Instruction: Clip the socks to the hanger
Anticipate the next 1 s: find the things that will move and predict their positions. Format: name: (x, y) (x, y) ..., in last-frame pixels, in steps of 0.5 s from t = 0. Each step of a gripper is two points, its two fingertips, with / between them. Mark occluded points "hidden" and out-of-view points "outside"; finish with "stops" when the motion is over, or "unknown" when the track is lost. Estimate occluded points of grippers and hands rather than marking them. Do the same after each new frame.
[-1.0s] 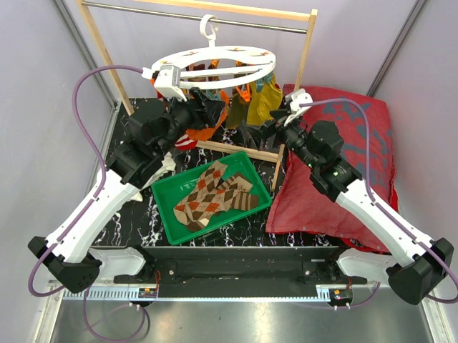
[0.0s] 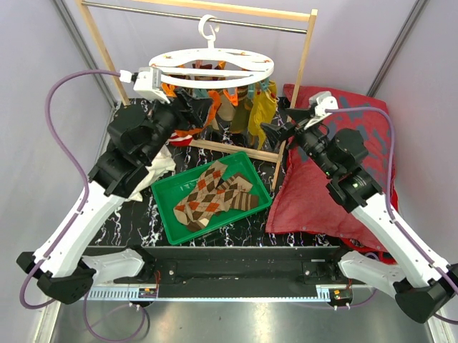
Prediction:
robot's left gripper: (190, 98)/(210, 98) (136, 127)/(165, 123) (98, 169)/(126, 160)
robot's right gripper: (263, 122)/(286, 109) (301, 131)/(331, 125) (334, 149)/(365, 152)

